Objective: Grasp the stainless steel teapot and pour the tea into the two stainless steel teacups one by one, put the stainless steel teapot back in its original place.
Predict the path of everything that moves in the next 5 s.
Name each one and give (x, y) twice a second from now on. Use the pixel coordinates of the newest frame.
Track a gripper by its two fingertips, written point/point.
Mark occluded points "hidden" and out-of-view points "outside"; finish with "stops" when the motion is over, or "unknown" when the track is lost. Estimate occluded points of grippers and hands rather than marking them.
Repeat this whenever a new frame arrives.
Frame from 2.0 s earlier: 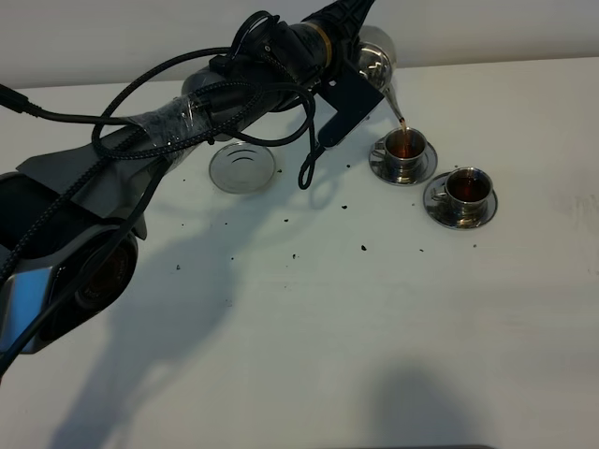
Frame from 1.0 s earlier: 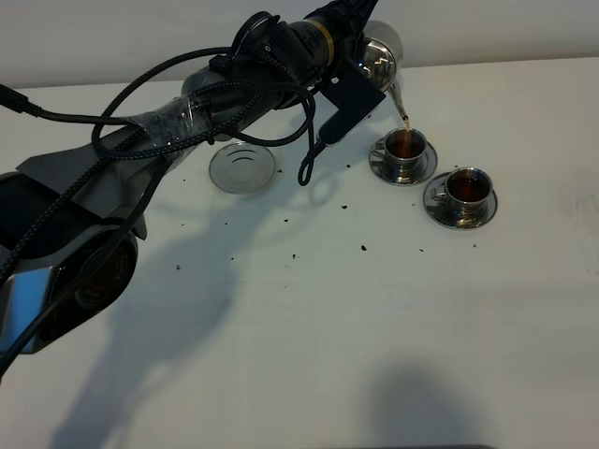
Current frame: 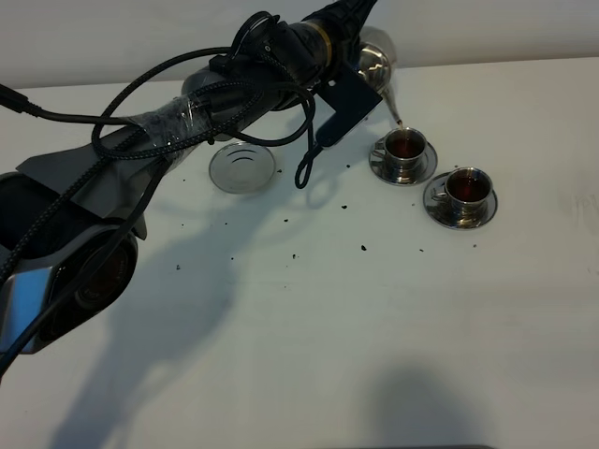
stainless steel teapot: (371, 64) (363, 82) (339, 91) (342, 114) (346, 138) (306, 131) (235, 113) (238, 131) (243, 135) (243, 140) (243, 145)
black robot gripper: (357, 43)/(349, 46) (340, 62)/(333, 65) (304, 83)/(299, 78) (308, 119)/(302, 112) (311, 155)/(304, 147) (277, 155)/(268, 148) (215, 139)/(206, 133) (219, 154)/(211, 148) (225, 157)/(215, 152) (224, 163)/(215, 157) (224, 167)/(214, 162)

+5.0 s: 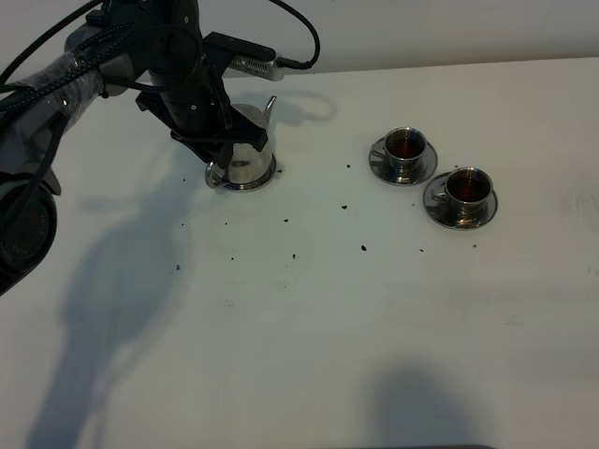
black robot gripper: (224, 167)/(214, 162) (223, 173)/(204, 166) (202, 181)/(173, 171) (162, 193)/(126, 181) outside outside outside outside outside outside outside

